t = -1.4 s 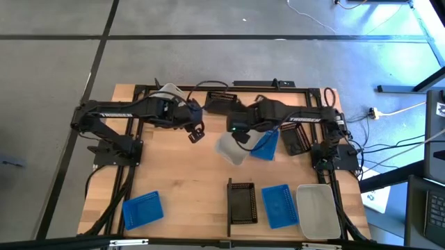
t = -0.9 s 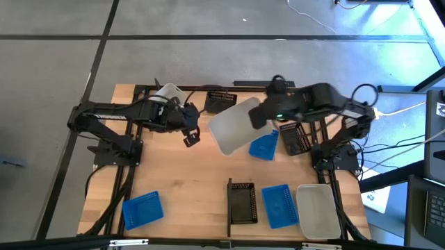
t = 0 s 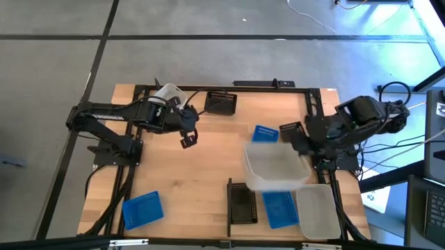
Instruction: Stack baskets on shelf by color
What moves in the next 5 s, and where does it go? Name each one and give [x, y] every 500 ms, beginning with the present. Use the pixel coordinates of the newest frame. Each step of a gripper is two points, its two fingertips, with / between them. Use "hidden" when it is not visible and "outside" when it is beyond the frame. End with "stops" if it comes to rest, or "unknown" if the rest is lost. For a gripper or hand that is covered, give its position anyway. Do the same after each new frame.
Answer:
white plastic basket: [276, 167] [274, 163] [273, 159] [271, 155] [267, 138] [265, 131] [263, 126] stops
robot's left gripper: [194, 119]/[195, 122] [195, 119]/[196, 122] [213, 129]/[213, 132] [222, 137]/[221, 140] [225, 128]/[225, 132] [231, 133]/[230, 136] [236, 133]/[235, 136] [240, 137]/[238, 139] [239, 133]/[237, 135] stops
robot's right gripper: [299, 156]/[299, 156] [323, 181]/[323, 181] [304, 168]/[304, 168] [295, 152]/[295, 152] [290, 135]/[290, 135] [289, 125]/[289, 125] [287, 118]/[287, 118] [285, 115]/[285, 115] stops

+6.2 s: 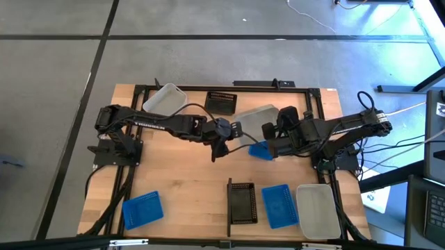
white plastic basket: [259, 125] [258, 126] [255, 127] [252, 129] [246, 136] [241, 140] [239, 143] [238, 146] stops
robot's left gripper: [236, 134]/[234, 134] [237, 134]/[236, 134] [236, 133]/[236, 133] [232, 134]/[232, 134] [220, 133]/[220, 133] [218, 132]/[218, 132] [218, 133]/[218, 133] [218, 136]/[218, 136] stops
robot's right gripper: [279, 114]/[279, 114] [277, 114]/[277, 114] [276, 117]/[278, 117] [272, 115]/[278, 112] [273, 111]/[278, 108] [272, 121]/[276, 114] [270, 124]/[273, 118] [254, 136]/[255, 129] [249, 139]/[250, 132] [244, 137]/[245, 131] [243, 132]/[244, 126]

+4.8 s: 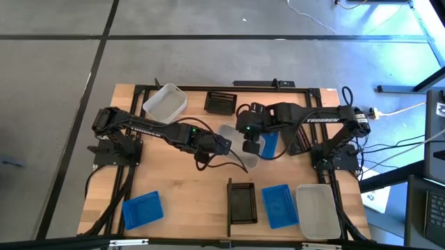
white plastic basket: [240, 147] [241, 146] [241, 145] [242, 144] [243, 143] [244, 142] [243, 142] [243, 142] [243, 142] [244, 141] [247, 140]
robot's left gripper: [219, 137]/[219, 137] [220, 136]/[220, 136] [222, 139]/[222, 139] [223, 139]/[223, 139] [223, 139]/[223, 139] [225, 139]/[225, 139] [224, 137]/[224, 137] [225, 136]/[223, 136] [226, 135]/[222, 135] [228, 141]/[225, 141] [226, 143]/[223, 142]
robot's right gripper: [243, 133]/[245, 127] [241, 131]/[242, 125] [242, 129]/[242, 129] [241, 129]/[241, 129] [242, 128]/[242, 128] [242, 127]/[242, 127] [242, 126]/[242, 126] [242, 126]/[242, 126] [242, 126]/[242, 126] [243, 126]/[243, 126] [246, 124]/[246, 124]

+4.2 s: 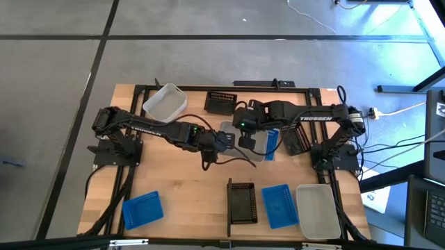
white plastic basket: [243, 142] [245, 140] [251, 138] [263, 136] [274, 133] [297, 146] [309, 164] [323, 182] [331, 192] [329, 199] [324, 201]
robot's left gripper: [226, 136]/[223, 136] [228, 142]/[225, 141] [224, 144]/[221, 143] [215, 137]/[212, 139] [208, 134]/[205, 137] [209, 134]/[206, 136] [209, 130]/[206, 133] [209, 132]/[206, 135] [213, 125]/[211, 128] stops
robot's right gripper: [242, 126]/[242, 126] [244, 125]/[244, 125] [246, 124]/[246, 124] [263, 116]/[263, 116] [283, 122]/[283, 122] [308, 134]/[308, 134] [315, 156]/[315, 156] [334, 175]/[334, 175] [344, 182]/[344, 182] [343, 192]/[343, 192] [339, 192]/[339, 192]

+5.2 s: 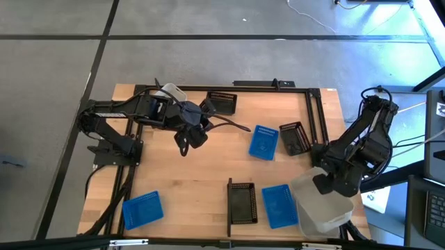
white plastic basket: [322, 199] [316, 206] [316, 206] [315, 206] [315, 206] [315, 206] [314, 206] [316, 206] [317, 205] [316, 204] [314, 202]
robot's right gripper: [334, 190]/[335, 190] [334, 192]/[339, 191] [326, 197]/[329, 195] [323, 224]/[324, 221] [322, 227]/[322, 223] [321, 229]/[321, 224] [318, 232]/[317, 227] [319, 229]/[319, 229] [323, 228]/[323, 228] [326, 218]/[326, 218] [318, 221]/[318, 221]

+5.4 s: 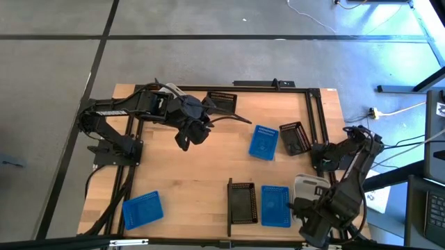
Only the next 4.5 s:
robot's right gripper: [316, 224]/[317, 219] [315, 223]/[315, 222] [318, 225]/[318, 225] [315, 225]/[316, 223] [313, 222]/[313, 222] [316, 223]/[316, 223] [313, 219]/[313, 219] [313, 222]/[313, 220] [313, 224]/[314, 219] [307, 219]/[307, 219]

